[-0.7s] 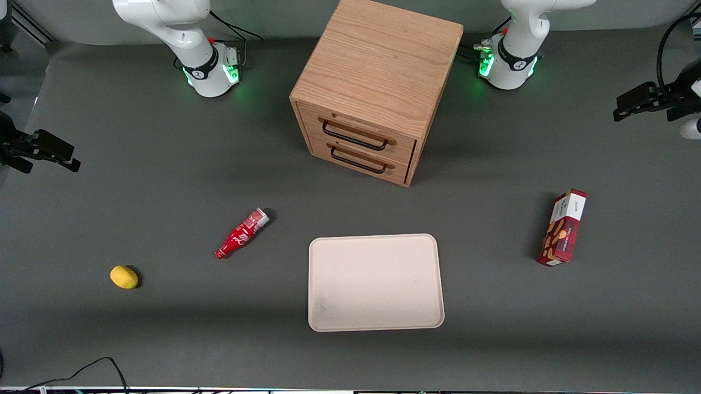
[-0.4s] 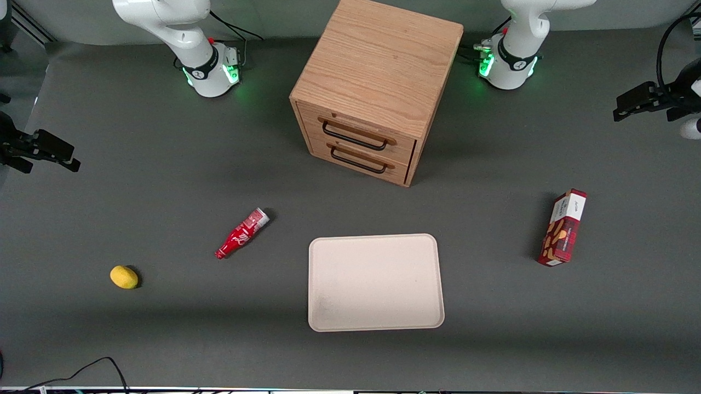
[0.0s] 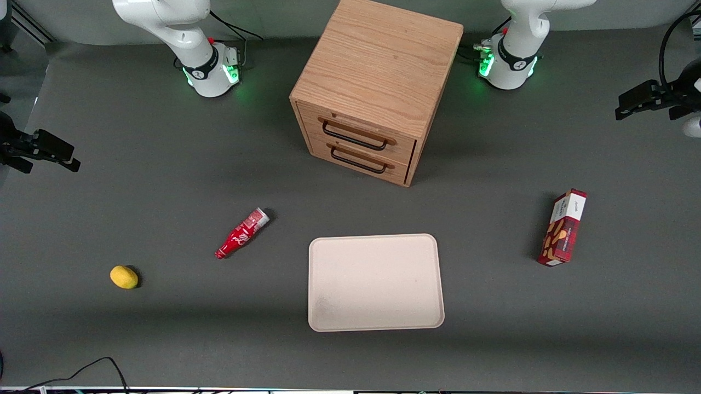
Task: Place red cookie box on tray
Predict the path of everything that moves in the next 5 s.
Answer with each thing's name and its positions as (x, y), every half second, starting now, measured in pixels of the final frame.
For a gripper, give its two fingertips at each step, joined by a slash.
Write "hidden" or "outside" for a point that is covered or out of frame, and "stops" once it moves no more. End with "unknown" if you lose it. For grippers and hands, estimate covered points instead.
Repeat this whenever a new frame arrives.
red cookie box: (562, 228) (562, 228) (562, 228) (562, 228) (562, 228) (564, 228) (568, 228) (578, 228) (604, 210) (544, 191) (477, 213)
gripper: (617, 117)/(667, 116) (656, 143)/outside (598, 210)/(633, 224) (555, 229)/(585, 242) (548, 227)/(577, 241) (549, 226)/(575, 238) (556, 231)/(566, 235) (569, 230)/(579, 235) (602, 216)/(615, 221) (533, 195)/(547, 198) (464, 223)/(477, 224)

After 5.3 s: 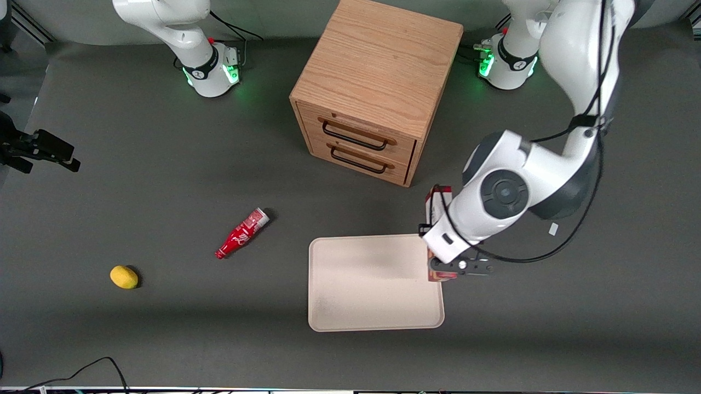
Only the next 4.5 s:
red cookie box: (440, 234) (435, 257) (432, 269) stops
gripper: (433, 240)/(445, 241) (424, 264)/(435, 265) (423, 275)/(434, 276) (426, 278)/(436, 279) (418, 277)/(446, 279) (432, 282)/(466, 283) (500, 275)/(542, 273) (561, 211)/(609, 214) (598, 149)/(644, 150) (595, 137)/(640, 139)

